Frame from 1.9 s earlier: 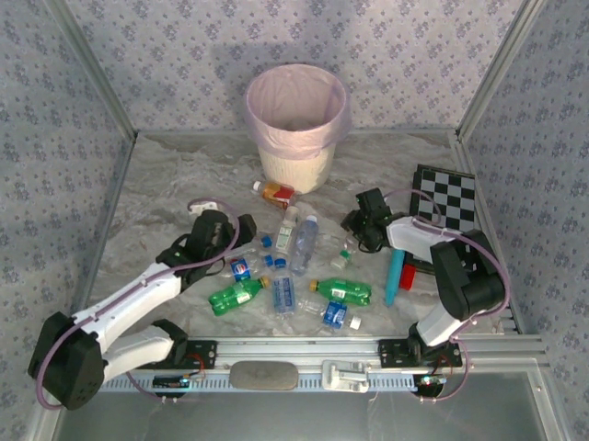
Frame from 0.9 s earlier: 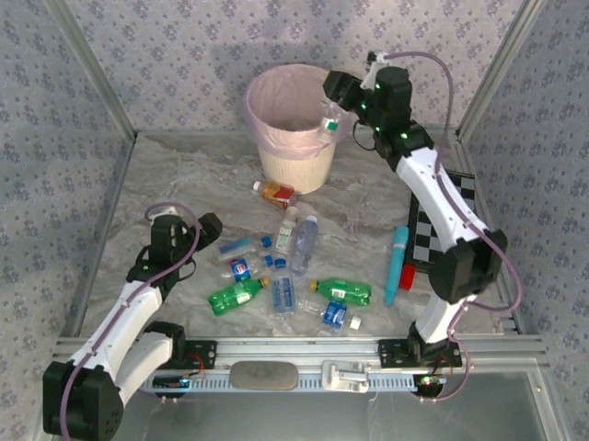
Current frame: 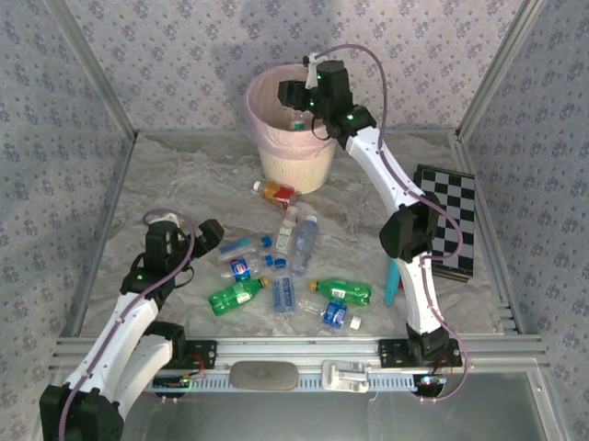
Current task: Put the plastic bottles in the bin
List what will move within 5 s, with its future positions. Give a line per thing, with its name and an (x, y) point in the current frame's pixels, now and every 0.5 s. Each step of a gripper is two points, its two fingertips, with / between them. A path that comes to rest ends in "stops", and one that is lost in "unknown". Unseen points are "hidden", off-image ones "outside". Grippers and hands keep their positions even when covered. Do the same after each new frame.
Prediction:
green bottle with yellow cap: (237, 295) (237, 295) (237, 295) (237, 295) (237, 295) (237, 295) (238, 296) (238, 297) (238, 297) (240, 257) (259, 184)
robot's left gripper: (190, 237)/(214, 221) (191, 240)/(215, 224) (193, 242)/(218, 229) (213, 255)/(240, 252) (229, 270)/(256, 273) (231, 276)/(259, 282) (230, 279)/(257, 286) (232, 282)/(256, 289) (236, 281)/(255, 287) (233, 241)/(254, 243) (243, 150)/(262, 151)
robot's right gripper: (283, 85)/(301, 84) (275, 91)/(306, 88) (288, 97)/(321, 94) (313, 161)/(345, 159) (325, 179)/(356, 182) (327, 176)/(357, 181) (331, 180)/(361, 185) (339, 181)/(368, 188) (343, 182)/(372, 190) stops

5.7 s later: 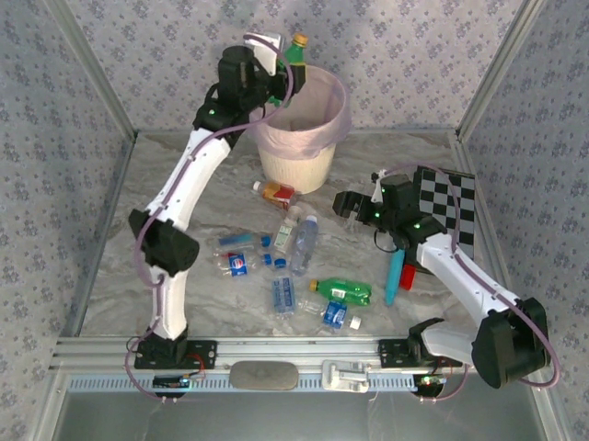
green bottle with yellow cap: (288, 73) (294, 97) (297, 113) (299, 125) stops
tall clear bottle with white cap: (304, 246) (304, 246) (304, 246) (304, 246) (304, 246) (306, 246) (312, 243) (318, 242) (336, 225) (355, 168) (340, 96)
robot's left gripper: (278, 55)/(298, 60) (289, 78)/(308, 81) (283, 78)/(314, 83) (269, 85)/(303, 89) (235, 164)/(267, 164) (211, 223)/(240, 213) (213, 226)/(240, 215) (223, 232)/(250, 222) (219, 235)/(246, 223) (214, 235)/(240, 220) (213, 234)/(239, 220)
robot's right gripper: (337, 201)/(365, 208) (338, 202)/(366, 209) (337, 208)/(365, 213) (314, 220)/(341, 226) (296, 245)/(322, 252) (294, 245)/(318, 252) (305, 242)/(326, 249) (311, 243)/(326, 248) (324, 233)/(335, 239) (351, 166)/(361, 172) (326, 92)/(339, 93)

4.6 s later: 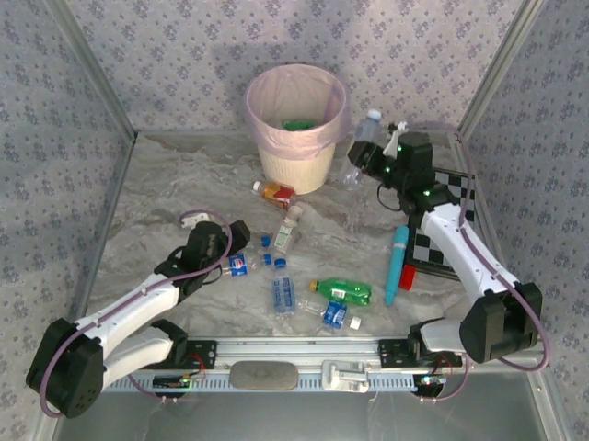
tall clear bottle with white cap: (360, 151) (329, 93) (296, 88) (293, 112) (291, 125) stops
green bottle with yellow cap: (342, 291) (342, 291) (342, 291) (342, 291) (342, 291) (342, 291) (342, 291) (342, 291) (342, 291) (346, 286) (350, 280)
robot's left gripper: (213, 235)/(240, 221) (212, 235)/(239, 221) (207, 241)/(234, 228) (205, 243)/(232, 230) (205, 243)/(231, 230) (213, 242)/(240, 230) (235, 230)/(262, 222) (247, 222)/(276, 216) (246, 222)/(275, 215) (242, 222)/(270, 214) (240, 223)/(269, 215)
robot's right gripper: (351, 147)/(362, 153) (314, 85)/(327, 87) (288, 91)/(301, 92) (283, 101)/(305, 101) (282, 97)/(307, 97) (298, 122)/(327, 119) (318, 231)/(349, 220) (327, 289)/(356, 272) (335, 294)/(364, 278) (337, 292)/(367, 276) (337, 286)/(364, 271)

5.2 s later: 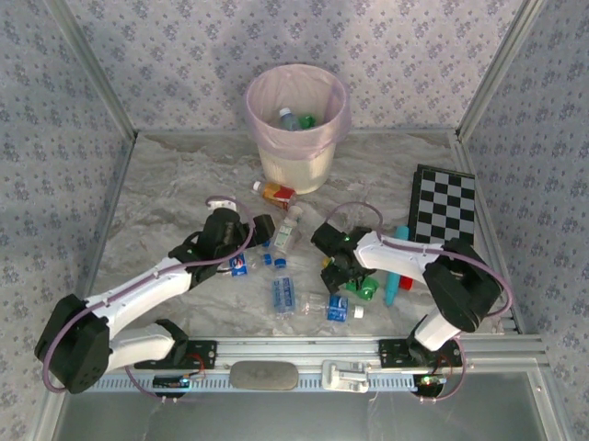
green bottle with yellow cap: (352, 278) (347, 258) (335, 200) (319, 107) (307, 105) (294, 103) (303, 121) hidden (303, 120) stops
robot's left gripper: (239, 222)/(267, 215) (234, 223)/(263, 215) (211, 230)/(239, 219) (203, 239)/(230, 227) (202, 243)/(229, 231) (201, 246)/(229, 234) (201, 246)/(229, 234) (213, 243)/(241, 234) (222, 247)/(253, 244) (232, 248)/(264, 254) (229, 250)/(261, 258)
robot's right gripper: (336, 285)/(361, 271) (335, 272)/(354, 261) (318, 198)/(339, 191) (305, 100)/(325, 99) (287, 79)/(307, 79) (277, 98)/(298, 97) (272, 87)/(303, 85) (280, 120)/(314, 110) (318, 171)/(352, 166) (333, 173)/(367, 173) (339, 176)/(372, 177)

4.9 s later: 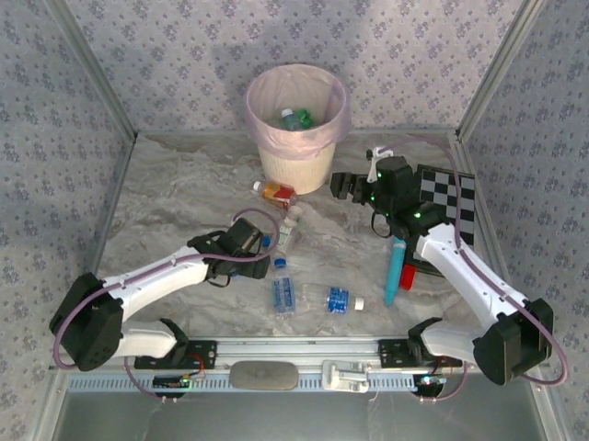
Pepsi bottle with blue cap: (243, 264) (242, 266) (244, 268) (242, 268) (242, 262) (249, 209) (265, 159) (287, 119) (299, 102) (301, 119) (304, 123)
robot's left gripper: (229, 250)/(261, 258) (229, 251)/(261, 259) (228, 258)/(260, 266) (233, 262)/(256, 269) (237, 259)/(255, 264) (243, 209)/(261, 210) (261, 117)/(278, 120) (286, 68)/(303, 72) (292, 94)/(311, 98) (285, 93)/(314, 100) (274, 111)/(307, 119)
robot's right gripper: (338, 177)/(371, 177) (341, 179)/(374, 180) (342, 178)/(375, 181) (343, 178)/(376, 181) (344, 178)/(377, 181) (343, 180)/(375, 184) (338, 196)/(367, 202) (340, 201)/(369, 207) (344, 206)/(374, 212) (344, 207)/(374, 213) (313, 243)/(342, 234)

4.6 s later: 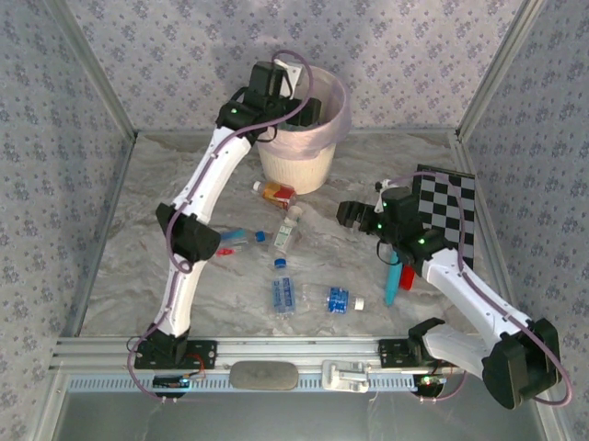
green bottle with yellow cap: hidden (301, 118) (301, 118) (301, 118) (301, 118) (301, 118) (301, 118) (301, 118) (299, 118) (292, 116) (287, 115)
blue-label bottle with white cap: (332, 299) (332, 299) (332, 299) (332, 299) (332, 300) (331, 290) (327, 237) (325, 151) (320, 100) (307, 88) (299, 104)
robot's left gripper: (283, 93)/(313, 100) (267, 122)/(299, 129) (238, 177)/(271, 176) (223, 212)/(253, 203) (222, 213)/(252, 203) (222, 213)/(252, 203) (223, 215)/(252, 205) (220, 224)/(249, 213) (214, 230)/(242, 219) (207, 239)/(235, 227) (207, 239)/(235, 226)
robot's right gripper: (342, 209)/(371, 214) (304, 261)/(331, 246) (303, 303)/(322, 276) (310, 312)/(326, 283) (315, 311)/(324, 288) (315, 301)/(323, 284) (307, 237)/(320, 226) (312, 130)/(329, 122) (307, 82)/(324, 79) (298, 68)/(313, 66) (283, 90)/(302, 87)

